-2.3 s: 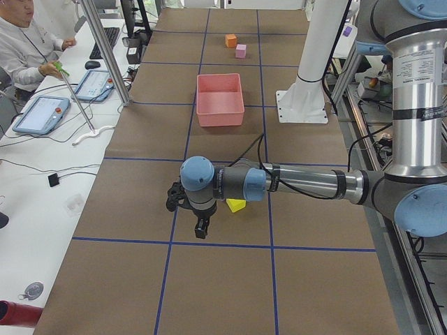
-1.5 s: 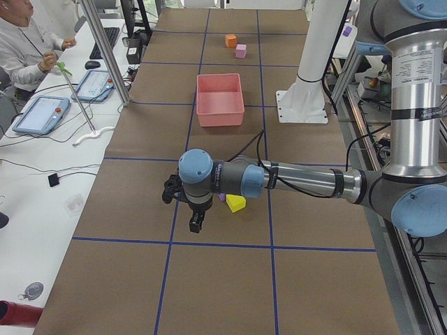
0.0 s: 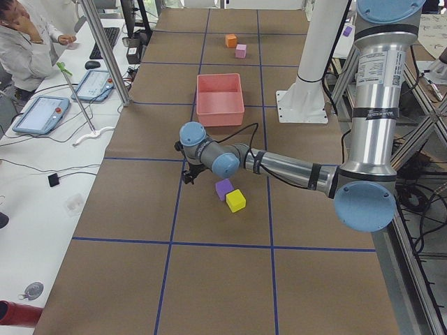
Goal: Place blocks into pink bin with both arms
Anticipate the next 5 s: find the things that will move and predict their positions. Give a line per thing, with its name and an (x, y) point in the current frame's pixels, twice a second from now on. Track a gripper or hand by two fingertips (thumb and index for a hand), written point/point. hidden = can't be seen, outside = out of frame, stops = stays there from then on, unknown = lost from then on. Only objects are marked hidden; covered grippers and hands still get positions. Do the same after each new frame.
robot's left gripper: (193, 183)/(211, 172) (203, 186)/(222, 177) (211, 188)/(229, 178) (214, 190)/(231, 180) (216, 193)/(233, 183) (218, 196)/(234, 187) (219, 196)/(234, 188) (221, 183)/(232, 178) (215, 151)/(224, 143) (216, 113)/(221, 103) (220, 96)/(224, 85)
robot's right gripper: (228, 3)/outside (228, 3)/outside (228, 3)/outside (228, 3)/outside (228, 3)/outside (228, 3)/outside (228, 3)/outside (228, 3)/outside (227, 4)/outside (224, 4)/outside (218, 10)/(216, 5)

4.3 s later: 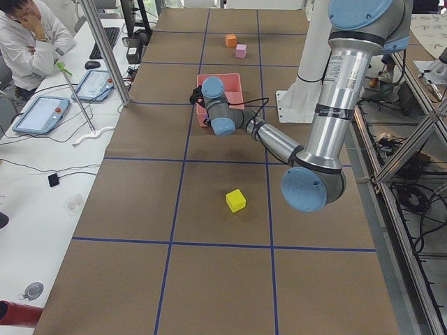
pink block: (241, 51) (241, 51) (241, 51) (241, 51) (241, 51) (241, 51) (241, 51) (241, 51) (235, 50) (229, 49) (221, 50)
robot's left gripper: (212, 125)/(219, 116) (219, 100)/(223, 91) (222, 95)/(226, 81) (214, 119)/(220, 105) (193, 169)/(206, 154) (181, 192)/(197, 176) (181, 193)/(196, 177) (181, 193)/(196, 177) (181, 193)/(197, 177) (183, 196)/(198, 179) (190, 201)/(201, 182)
robot's right gripper: (225, 4)/outside (221, 7)/(218, 2) (216, 14)/(215, 9) (218, 24)/(218, 19) (224, 36)/(225, 29) (233, 45)/(234, 38) (239, 49)/(240, 41) (241, 52)/(243, 45) (241, 55)/(243, 47) (237, 52)/(238, 47) (219, 52)/(222, 47)

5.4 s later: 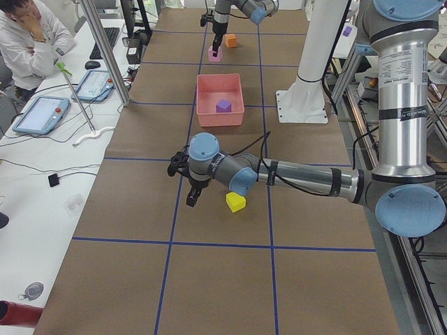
yellow block: (235, 200) (235, 200) (235, 200) (235, 200) (235, 200) (235, 200) (235, 200) (236, 200) (236, 199) (233, 175) (221, 130)
pink block: (214, 54) (219, 80) (222, 96) (222, 96) (222, 96) (222, 96) (222, 96) (222, 96) (222, 96) (222, 96) hidden
human hand on the left: (22, 24)/(18, 17) (22, 24)/(18, 17) (22, 24)/(18, 17) (22, 24)/(18, 17) (22, 24)/(18, 17) (22, 24)/(18, 17) (22, 24)/(19, 17) (22, 23)/(22, 16) (22, 22)/(25, 15) (21, 18)/(27, 12) (20, 15)/(26, 11)
robot's left gripper: (193, 203)/(203, 184) (203, 202)/(210, 182) (214, 206)/(219, 187) (223, 210)/(229, 191) (233, 213)/(229, 193) (238, 207)/(230, 189) (239, 206)/(231, 188) (237, 209)/(229, 192) (237, 207)/(233, 195) (236, 185)/(232, 173) (222, 138)/(219, 128)
robot's right gripper: (215, 57)/(217, 52) (216, 71)/(219, 64) (214, 69)/(217, 60) (208, 58)/(209, 49) (203, 47)/(204, 38) (201, 34)/(200, 26) (201, 30)/(199, 22) (201, 30)/(199, 22) (202, 30)/(200, 22) (204, 30)/(201, 22) (208, 26)/(204, 18)

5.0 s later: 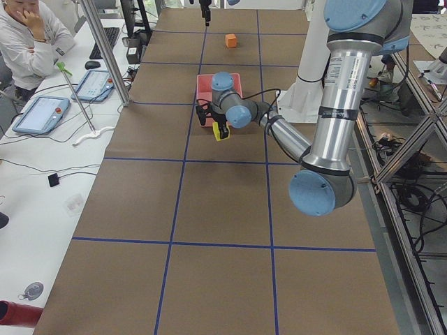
yellow block: (221, 131) (217, 123) (214, 115) (213, 114) hidden hidden hidden hidden hidden hidden hidden
orange block: (231, 40) (231, 40) (231, 40) (231, 40) (231, 40) (231, 40) (231, 40) (231, 41) (224, 45) (215, 51) (206, 56)
human hand on the left: (20, 15)/(26, 11) (19, 16)/(26, 11) (19, 16)/(26, 11) (19, 16)/(26, 11) (18, 17)/(23, 10) (17, 18)/(20, 9) (16, 19)/(17, 8) stops
robot's left gripper: (222, 140)/(219, 129) (213, 105)/(209, 97) (210, 101)/(205, 90) (215, 106)/(212, 93) (215, 126)/(218, 113) (210, 138)/(216, 125) (210, 139)/(216, 126) stops
robot's right gripper: (207, 26)/(204, 18) (211, 25)/(207, 17) (214, 26)/(210, 18) (218, 25)/(214, 17) (222, 27)/(220, 20) (227, 37)/(224, 31) (231, 40)/(228, 35) (232, 43)/(229, 39) (221, 43)/(219, 38) (206, 44)/(206, 39) (206, 63)/(207, 58)

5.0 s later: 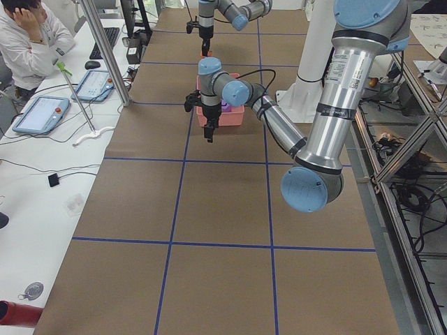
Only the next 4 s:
orange block: (206, 56) hidden hidden hidden (213, 90) stops
human hand on the left: (15, 20)/(16, 9) (16, 20)/(11, 10) (18, 20)/(14, 11) (19, 20)/(17, 11) (19, 20)/(18, 11) (20, 20)/(20, 11) (21, 20)/(23, 10) stops
robot's left gripper: (210, 142)/(216, 129) (210, 143)/(216, 130) (204, 150)/(209, 135) (190, 185)/(199, 168) (196, 245)/(206, 220) (207, 262)/(213, 235) (205, 255)/(210, 228) (201, 244)/(207, 218) (201, 242)/(208, 216)
robot's right gripper: (206, 62)/(207, 58) (210, 75)/(213, 67) (198, 51)/(198, 43) (197, 19)/(195, 12) (209, 7)/(206, 1) (213, 7)/(211, 1) stops

